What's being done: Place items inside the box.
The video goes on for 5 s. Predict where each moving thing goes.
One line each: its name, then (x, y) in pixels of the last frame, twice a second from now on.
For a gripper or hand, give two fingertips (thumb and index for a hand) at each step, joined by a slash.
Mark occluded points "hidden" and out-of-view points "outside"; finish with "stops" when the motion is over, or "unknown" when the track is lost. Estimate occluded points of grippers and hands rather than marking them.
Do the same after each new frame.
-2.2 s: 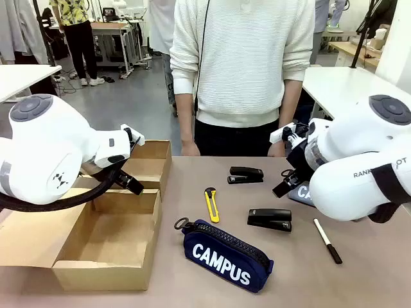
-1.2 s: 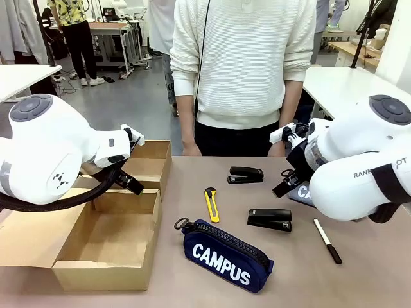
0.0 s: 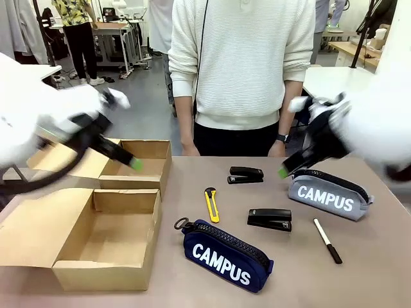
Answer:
gray CAMPUS pencil case: (329, 195) (329, 195) (329, 195) (329, 195) (330, 195) (330, 194) (315, 172) (264, 119) (202, 115) (139, 136) (132, 160)
hand on the left: (198, 162)/(192, 172) (198, 163)/(192, 172) (198, 163)/(192, 173) (198, 163)/(192, 173) (197, 163)/(191, 173) (196, 163)/(190, 172) (203, 155)/(197, 163) (220, 123)/(220, 131) (190, 103)/(190, 113) (141, 114)/(128, 120) (136, 141)/(129, 149)
hand on the right: (268, 160)/(272, 171) (268, 160)/(272, 171) (268, 160)/(272, 171) (267, 160)/(271, 171) (292, 176)/(306, 186) (317, 189)/(339, 198) (310, 162)/(318, 174) (260, 109)/(258, 121) (233, 103)/(229, 114) (252, 131)/(253, 144) (264, 158)/(268, 169)
robot's left gripper: (139, 167)/(121, 156) (24, 130)/(25, 137) outside stops
robot's right gripper: (304, 167)/(281, 174) outside outside outside outside outside outside outside (388, 182)/(373, 189) (371, 192)/(364, 209) (307, 210)/(314, 234)

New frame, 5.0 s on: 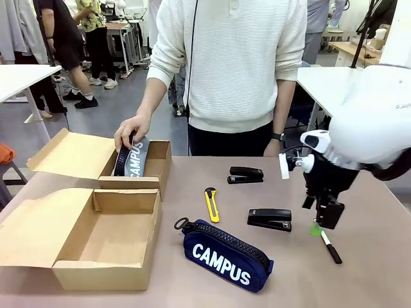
black stapler: (270, 219) (270, 219) (270, 219) (270, 221) (271, 224) (286, 214) (324, 198) (335, 196) (311, 193) (304, 189) (382, 181)
yellow utility knife: (212, 205) (212, 205) (212, 205) (212, 205) (212, 205) (212, 205) (212, 205) (212, 205) (212, 205) (212, 205) (203, 192)
hand on the left: (136, 141)/(129, 149) (137, 153)/(132, 159) (154, 136)/(150, 144) (172, 127)/(167, 136) (172, 158)/(167, 168) (175, 159)/(169, 168) (179, 159)/(173, 169) (188, 157)/(183, 166) (209, 167)/(202, 174) (222, 204)/(209, 208) (210, 198)/(202, 204)
hand on the right: (264, 158)/(268, 169) (262, 160)/(266, 170) (259, 160)/(263, 170) (255, 159)/(260, 170) (255, 158)/(260, 168) (259, 158)/(263, 169) (259, 159)/(264, 169) (262, 158)/(266, 169) (267, 158)/(271, 169) stops
robot's right gripper: (307, 210)/(314, 234) (289, 205)/(290, 229) (272, 217)/(273, 239) (274, 228)/(274, 235) (275, 229)/(276, 232) (282, 221)/(281, 229) (342, 204)/(334, 209) (354, 204)/(344, 209) (285, 212)/(271, 211) (310, 200)/(295, 198) (397, 190)/(381, 183)

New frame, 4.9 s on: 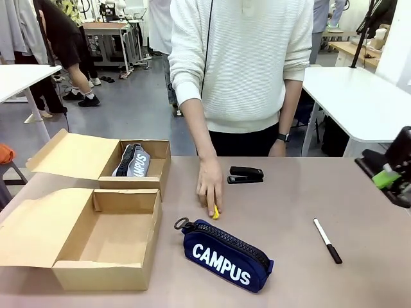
black stapler: (385, 179) (367, 189) (255, 195) (171, 223) (179, 212) (151, 220) (134, 231) (135, 239) stops
yellow utility knife: (212, 202) (165, 153) (152, 164) (153, 169) (157, 170) hidden hidden hidden hidden hidden (157, 170)
hand on the left: (220, 210)/(211, 215) (171, 149)/(163, 159) (157, 157)/(152, 168) (157, 157)/(150, 169) (168, 140)/(161, 150) (192, 132)/(186, 141) outside outside outside outside (219, 144)/(216, 154)
robot's right gripper: (393, 191)/(376, 184) (389, 196)/(372, 190) (269, 208)/(254, 205) (177, 226)/(161, 224) (186, 221)/(171, 219) (157, 226)/(142, 224) (135, 238)/(120, 237) (139, 234)/(114, 232) (144, 230)/(111, 228) (152, 219)/(113, 214) (211, 199)/(174, 178)

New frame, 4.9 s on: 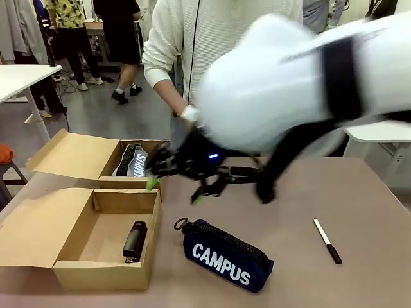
black stapler: (245, 175) (245, 175) (206, 170) (167, 165) (151, 164) stops
hand on the left: (208, 137)/(205, 148) (262, 174)/(258, 182) (218, 167)/(211, 176) (175, 160)/(163, 171) (166, 151)/(153, 160) (184, 144)/(176, 154) (189, 156)/(184, 165) (179, 158)/(174, 168) (181, 158)/(175, 167) (185, 157)/(179, 167) (188, 158)/(182, 167)
hand on the right: outside (265, 159)/(268, 169) (265, 159)/(268, 170) (265, 160)/(268, 170) (262, 160)/(266, 170) (257, 159)/(261, 169) (253, 158)/(257, 169) (252, 158)/(256, 168) (249, 155)/(253, 163) (249, 156)/(253, 162) (265, 173)/(269, 182)
robot's right gripper: (193, 203)/(154, 187) (287, 179)/(260, 144) (379, 141)/(369, 88) outside outside outside outside outside outside (401, 260)/(363, 234) (391, 210)/(363, 193)

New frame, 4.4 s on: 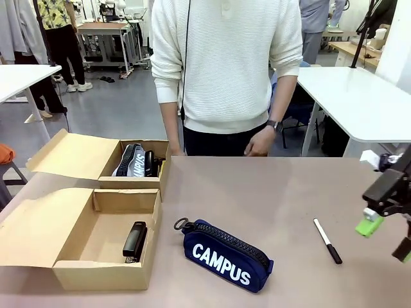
white pen with black cap: (328, 241) hidden hidden hidden (260, 152) (245, 144) (217, 139) hidden hidden hidden hidden
hand on the left: (184, 157)/(179, 167) (187, 158)/(182, 167) (190, 158)/(185, 168) (193, 158)/(188, 168) (212, 152)/(206, 158) (230, 142)/(230, 151) (208, 138)/(208, 146) (151, 139)/(142, 145) (150, 145)/(139, 152) (153, 144)/(142, 152) (190, 147)/(184, 151)
hand on the right: (246, 153)/(250, 158) (262, 170)/(265, 178) (278, 187)/(281, 197) (294, 204)/(297, 217) (276, 178)/(280, 191) (246, 144)/(248, 155) (239, 135)/(238, 150) outside outside outside outside
robot's right gripper: (399, 261)/(360, 235) (381, 224)/(351, 209) outside outside outside outside (354, 232)/(338, 224) (230, 239)/(206, 250) (234, 226)/(212, 241) (238, 242)/(222, 265) (236, 253)/(221, 277)

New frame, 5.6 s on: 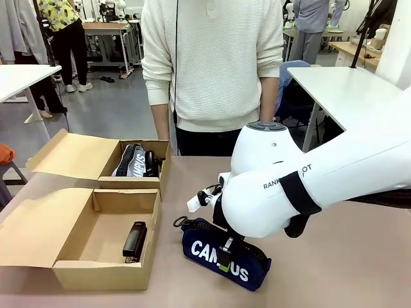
navy CAMPUS pencil case: (225, 253) (223, 248) (221, 240) (219, 220) (221, 221) (250, 221) (277, 214) (279, 211) (264, 208) (252, 204) (252, 200)
cardboard box with hinged lid: (114, 164) (114, 164) (114, 164) (114, 164) (114, 163) (115, 157) (126, 157) (135, 161) (135, 164) stops
hand on the left: (171, 158)/(166, 168) (172, 159)/(167, 168) (173, 159)/(167, 169) (172, 155)/(166, 164) (154, 137)/(148, 147) (116, 119)/(115, 132) (122, 103)/(115, 118) (154, 115)/(139, 122) (162, 128)/(152, 135) (173, 140)/(167, 146) (189, 146)/(184, 151)
hand on the right: outside outside outside outside (157, 121)/(153, 132) (98, 137)/(91, 160) (103, 133)/(87, 153) (137, 142)/(127, 155) (147, 159)/(145, 168) (164, 168)/(170, 175) (205, 148)/(209, 158)
robot's right gripper: (230, 260)/(226, 265) (228, 258)/(226, 261) (222, 249)/(220, 250) (220, 232)/(217, 232) (206, 232)/(203, 232) (216, 226)/(213, 225) (277, 217)/(274, 215) (273, 223)/(270, 221) (263, 228)/(260, 226) (245, 213)/(242, 212) (245, 211)/(242, 209)

